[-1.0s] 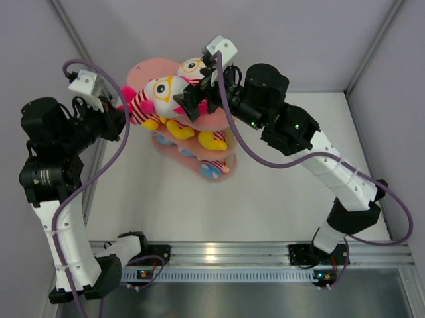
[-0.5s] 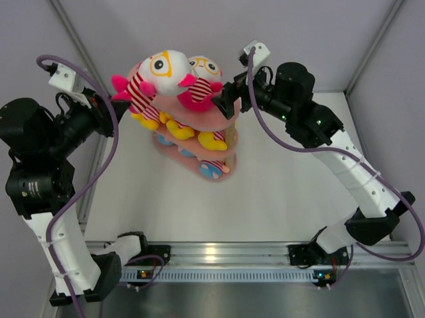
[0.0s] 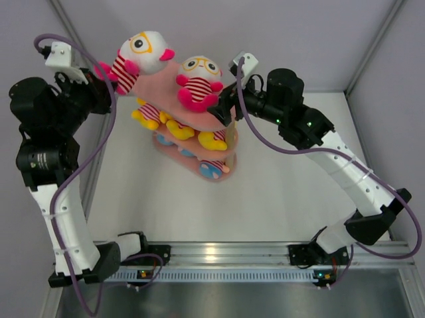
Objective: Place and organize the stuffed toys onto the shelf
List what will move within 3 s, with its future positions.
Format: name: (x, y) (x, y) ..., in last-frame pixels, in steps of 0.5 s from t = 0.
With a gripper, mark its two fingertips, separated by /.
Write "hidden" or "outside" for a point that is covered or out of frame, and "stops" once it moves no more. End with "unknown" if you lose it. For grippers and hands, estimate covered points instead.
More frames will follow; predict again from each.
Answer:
pink and white striped plush: (137, 59) (147, 62) (165, 66) stops
robot's left gripper: (113, 82)/(114, 82) (130, 79)/(131, 78) (151, 83)/(152, 83) (157, 84)/(158, 84) (156, 85)/(157, 85) (149, 84)/(159, 86) (115, 88)/(146, 96)
robot's right gripper: (207, 108)/(222, 91) (209, 108)/(215, 102) (211, 112)/(212, 111) (205, 114)/(206, 113) (205, 113)/(206, 112) (198, 115)/(216, 108) (238, 109)/(269, 100)

